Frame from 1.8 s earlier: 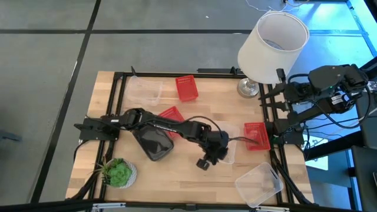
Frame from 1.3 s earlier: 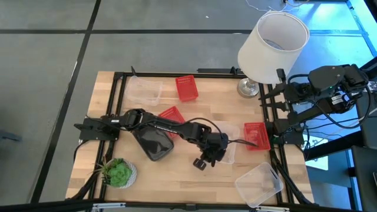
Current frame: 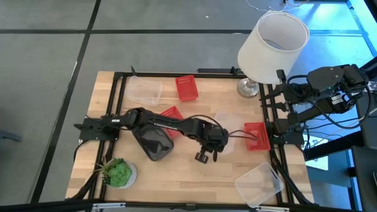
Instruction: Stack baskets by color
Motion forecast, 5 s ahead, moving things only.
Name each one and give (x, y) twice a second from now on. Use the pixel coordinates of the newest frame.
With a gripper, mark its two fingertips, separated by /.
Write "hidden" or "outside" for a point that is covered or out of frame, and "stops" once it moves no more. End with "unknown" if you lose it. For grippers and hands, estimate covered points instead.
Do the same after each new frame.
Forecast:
clear plastic container: (226, 134) (188, 94) (165, 77) (143, 75) (143, 79) (144, 82) (145, 85) (150, 87) stops
robot's left gripper: (214, 149)/(214, 149) (191, 116)/(191, 116) (177, 98)/(177, 98) (159, 90)/(159, 90) (157, 91)/(157, 91) (157, 89)/(157, 89) (158, 92)/(158, 92) (163, 94)/(163, 94) (163, 93)/(165, 94) (164, 92)/(166, 93) (166, 105)/(167, 107)
robot's right gripper: (260, 106)/(259, 101) (260, 106)/(258, 101) (258, 107)/(257, 101) (258, 107)/(257, 101) (258, 107)/(257, 101) (258, 107)/(257, 101) (258, 107)/(257, 101) (258, 107)/(257, 101) (259, 107)/(258, 102) (263, 121)/(261, 116) (263, 147)/(261, 143)

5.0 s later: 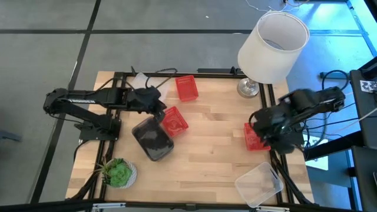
clear plastic container: (259, 184) (259, 184) (259, 184) (259, 184) (256, 182) (231, 170) (211, 131) (209, 117) (208, 107) (208, 106) (208, 103)
robot's left gripper: (166, 105)/(167, 107) (165, 114)/(166, 116) (162, 115)/(163, 117) (162, 115)/(163, 117) (162, 116)/(163, 119) (161, 118)/(162, 121) (164, 120)/(164, 122) (171, 119)/(170, 122) (188, 120)/(187, 122) (192, 110)/(191, 112) (191, 110)/(190, 112)
robot's right gripper: (263, 147)/(261, 143) (257, 169)/(255, 166) (252, 171)/(250, 168) (249, 175)/(247, 172) (244, 172)/(244, 172) (225, 159)/(225, 159) (213, 117)/(213, 117) (212, 98)/(212, 98) (213, 93)/(213, 93) stops

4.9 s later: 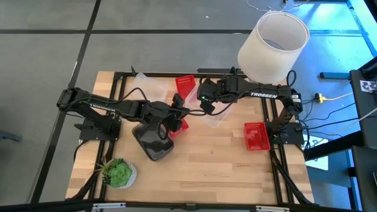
clear plastic container: (149, 90) (149, 90) (149, 90) (149, 90) (149, 90) (149, 90) (149, 90) (149, 90) (150, 91) (153, 93) (158, 95)
clear plastic container: (208, 105) (209, 98) (208, 97) (207, 96) (207, 95) (205, 95) (195, 88) (172, 86) (156, 88) (155, 90) (159, 93)
clear plastic container: (148, 91) (148, 91) (148, 91) (148, 91) (148, 91) (148, 91) (148, 91) (148, 91) (150, 92) (153, 94) (158, 97)
robot's left gripper: (191, 109)/(190, 111) (190, 107)/(189, 109) (190, 104)/(189, 105) (193, 100)/(191, 100) (192, 97)/(192, 97) (191, 98)/(191, 98) (181, 93)/(181, 93) (156, 93)/(156, 93) (137, 92)/(137, 92) (138, 94)/(138, 94) (145, 101)/(145, 101)
robot's right gripper: (213, 92)/(213, 92) (215, 85)/(215, 85) (215, 83)/(215, 83) (215, 83)/(215, 83) (215, 83)/(215, 83) (211, 87)/(214, 83) (208, 91)/(211, 84) (209, 86)/(213, 78) (209, 86)/(212, 78) (208, 90)/(211, 82) (208, 90)/(211, 82)

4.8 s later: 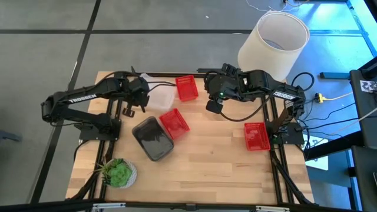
clear plastic container: (154, 94) (162, 97) stops
clear plastic container: (155, 92) (163, 95) stops
clear plastic container: (154, 95) (162, 98) stops
red plastic basket: (174, 124) (178, 130) (178, 130) (178, 130) (178, 130) (178, 130) (179, 130) (182, 130) (187, 126) (193, 98) (195, 79)
robot's left gripper: (142, 100)/(142, 100) (150, 102)/(150, 102) (151, 100)/(151, 101) (150, 91)/(151, 94) (146, 86)/(147, 89) (142, 95)/(142, 98) (143, 97)/(143, 100) stops
robot's right gripper: (208, 90)/(211, 82) (208, 90)/(211, 82) (208, 90)/(211, 82) (206, 98)/(209, 90) (197, 113)/(201, 108) (188, 122)/(193, 117) (184, 127)/(189, 123) (187, 126)/(189, 124) (196, 124)/(196, 124) (202, 90)/(202, 90) (202, 72)/(202, 72)

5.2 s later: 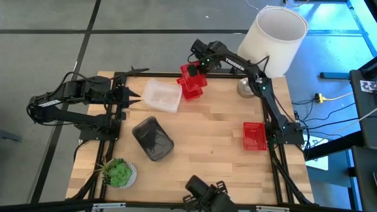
clear plastic container: (162, 97) (162, 97) (161, 97) (160, 97) (159, 98) (157, 100) stops
clear plastic container: (162, 95) (162, 95) (161, 95) (160, 95) (159, 97) (157, 99) stops
clear plastic container: (162, 97) (162, 97) (161, 97) (160, 97) (159, 99) (157, 101) stops
red plastic basket: (194, 76) (192, 81) (191, 84) (190, 87) (190, 94) (188, 93) (187, 94) (188, 96) (188, 98) stops
red plastic basket: (190, 87) (190, 87) (190, 87) (190, 89) (190, 95) (189, 97) (187, 97) (188, 98) (188, 100) stops
robot's right gripper: (201, 74)/(201, 74) (199, 79)/(199, 79) (198, 82)/(198, 82) (198, 84)/(198, 84) (197, 93)/(197, 93) (194, 91)/(194, 91) (193, 90)/(193, 90) (194, 93)/(194, 93) (193, 94)/(195, 93) (202, 92)/(204, 90) (202, 106)/(203, 104)

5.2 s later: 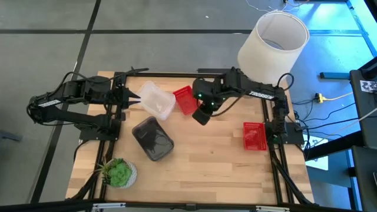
red plastic basket: (187, 100) (187, 100) (187, 100) (187, 100) (187, 100) (187, 100) (187, 100) (187, 100) (193, 101) (198, 102) (198, 102)
red plastic basket: (187, 101) (187, 101) (187, 101) (187, 101) (187, 101) (187, 101) (187, 101) (187, 101) (193, 102) (198, 104) (198, 104)
red plastic basket: (255, 136) (255, 136) (255, 136) (255, 136) (254, 136) (245, 133) (221, 116) (196, 96) (193, 97) (198, 100) (199, 101)
robot's right gripper: (202, 113)/(204, 111) (232, 122)/(234, 121) (243, 136)/(245, 135) (245, 139)/(247, 139) (244, 140)/(246, 139) (240, 141)/(240, 141) (217, 122)/(217, 121) (190, 96)/(190, 96) (190, 103)/(190, 103) (195, 101)/(195, 101) (200, 99)/(200, 99)

